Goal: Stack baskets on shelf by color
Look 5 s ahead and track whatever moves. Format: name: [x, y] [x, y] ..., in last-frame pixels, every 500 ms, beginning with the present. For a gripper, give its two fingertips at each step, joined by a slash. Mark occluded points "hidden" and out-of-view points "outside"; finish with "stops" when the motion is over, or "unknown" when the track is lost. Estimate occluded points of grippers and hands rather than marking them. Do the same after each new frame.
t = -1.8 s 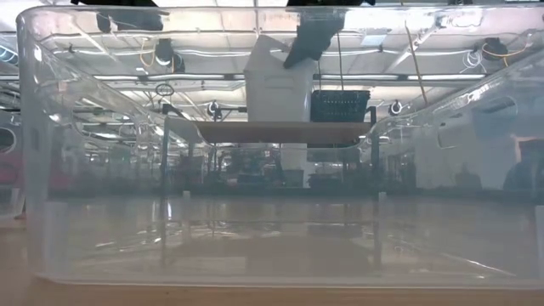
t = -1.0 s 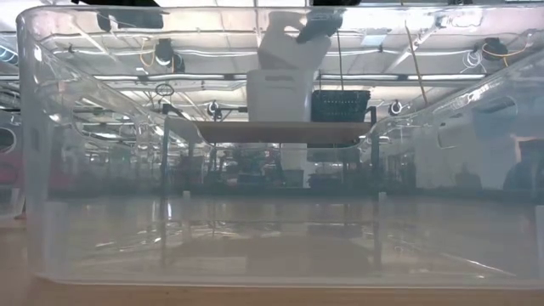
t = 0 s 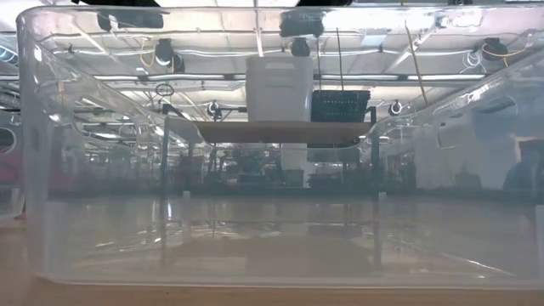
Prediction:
robot's left gripper: [163, 23]/[171, 17] [156, 52]/[163, 45] [165, 68]/[168, 53] [115, 44]/[117, 14] outside outside [71, 96]/[79, 89] [171, 46]/[174, 43] [190, 52]/[194, 51] [179, 36]/[183, 35] [173, 37]/[177, 37]
robot's right gripper: [282, 24]/[282, 31] [271, 17]/[264, 25] [290, 21]/[277, 27] [304, 24]/[290, 27] [295, 32]/[281, 29] [295, 32]/[281, 29] [343, 34]/[329, 36] [486, 85]/[467, 95] outside outside outside

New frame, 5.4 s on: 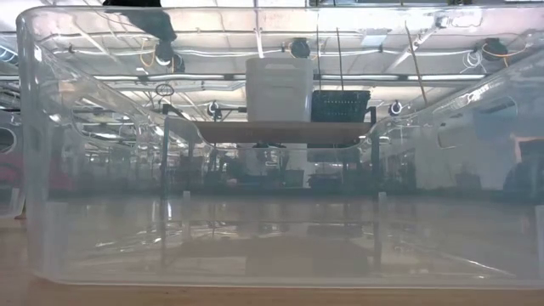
clear plastic basket: hidden hidden hidden hidden hidden hidden hidden hidden [497, 136] [340, 17] hidden
clear plastic basket: [287, 146] [287, 146] [287, 146] [287, 146] [287, 146] [287, 146] [287, 146] [287, 146] [287, 146] [204, 151] [204, 151]
robot's left gripper: [172, 39]/[177, 38] [172, 39]/[177, 39] [173, 41]/[177, 41] [172, 41]/[177, 41] [172, 41]/[177, 41] [171, 42]/[177, 42] [175, 52]/[181, 53] [176, 56]/[182, 58] [178, 55]/[184, 57] [161, 55]/[167, 56] [143, 39]/[149, 39]

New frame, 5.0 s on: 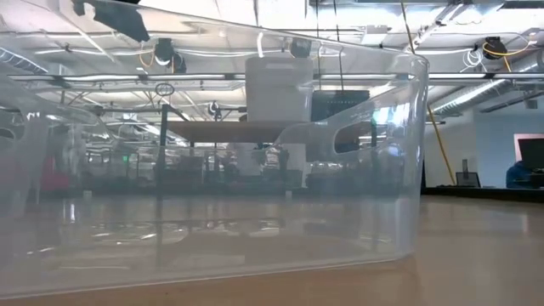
clear plastic basket: hidden [223, 32] [212, 55] [212, 76] [212, 100] stops
clear plastic basket: [204, 151] [204, 151] [204, 151] [204, 151] [204, 151] [204, 151] [199, 151] [195, 151] [195, 151] [196, 142] [217, 4]
robot's left gripper: [143, 39]/[149, 39] [140, 46]/[146, 48] [139, 47]/[146, 48] [140, 48]/[146, 49] [140, 48]/[146, 49] [135, 51]/[141, 52] [140, 48]/[146, 49] stops
robot's right gripper: outside [221, 22]/[221, 22] [222, 55]/[222, 55] [222, 69]/[223, 69] [222, 70]/[226, 70] [257, 42]/[248, 47] [361, 125]/[333, 123] [339, 138]/[316, 127] [346, 120]/[320, 105] [322, 146]/[316, 143] outside

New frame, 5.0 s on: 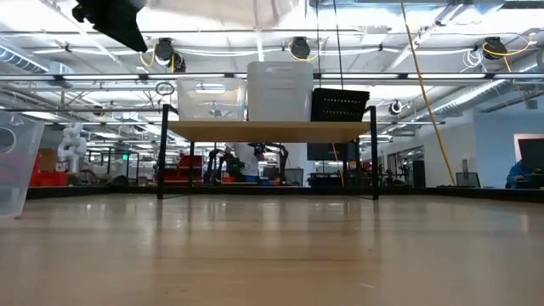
clear plastic basket: [217, 4] hidden hidden hidden [217, 55] [213, 69] [211, 80] stops
robot's left gripper: [142, 50]/[147, 51] [141, 51]/[147, 51] [141, 51]/[147, 51] [140, 50]/[146, 51] [140, 50]/[146, 51] [140, 50]/[146, 51] [141, 49]/[147, 50] [151, 63]/[156, 64] [205, 16]/[209, 17] [218, 45]/[214, 44] [206, 59]/[204, 59]
robot's right gripper: outside outside outside [226, 7]/[226, 7] [231, 43]/[231, 44] [232, 50]/[232, 51] [219, 34]/[221, 36] outside [320, 54]/[314, 62] [353, 100]/[345, 107] [353, 94]/[345, 102]

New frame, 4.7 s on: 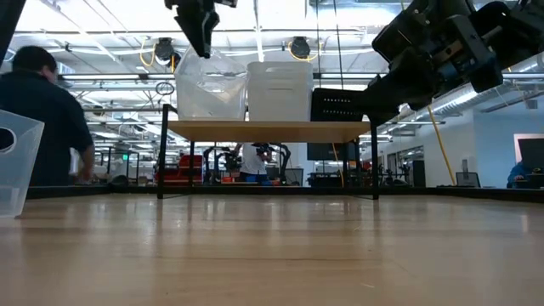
clear plastic basket: [211, 80] [214, 76] [218, 59] [212, 82] [210, 92] stops
clear plastic basket: [12, 163] [12, 163] [12, 163] [12, 163] [12, 163] [12, 163] [12, 163] [12, 163] [14, 161] [34, 134] [104, 47]
robot's left gripper: [208, 58]/[203, 57] [204, 55]/[204, 55] [209, 39]/[209, 39] [202, 64]/[202, 64] [194, 79]/[193, 79] [186, 77]/[185, 75] [169, 51]/[173, 47] [102, 76]/[117, 68] [14, 145]/[41, 133] [68, 119]/[69, 118] outside
robot's right gripper: [356, 102]/[348, 109] [353, 95]/[345, 102] [353, 95]/[345, 102] [358, 96]/[350, 104] [356, 90]/[347, 98] [355, 89]/[346, 97] [353, 85]/[345, 93] [340, 78]/[333, 82] [334, 74]/[328, 77] [338, 91]/[332, 95] [335, 91]/[331, 97]

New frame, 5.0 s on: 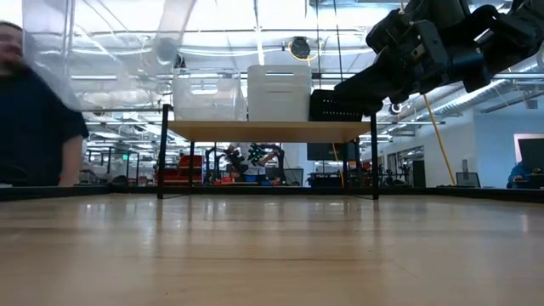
clear plastic basket: [104, 47] [126, 29] [155, 27] [191, 23] [205, 70] [208, 78] [209, 82] [209, 87] stops
robot's left gripper: outside outside outside outside [211, 57]/[211, 57] [212, 54]/[211, 54] [199, 39]/[199, 40] [170, 14]/[176, 11] [162, 59]/[167, 55] [141, 72]/[145, 66] [135, 90]/[139, 84]
robot's right gripper: [335, 91]/[331, 97] [335, 91]/[331, 97] [335, 91]/[331, 97] [335, 91]/[331, 97] [337, 95]/[333, 101] [335, 92]/[331, 98] [335, 91]/[331, 97] [347, 19]/[342, 28] outside outside [460, 9]/[446, 18]

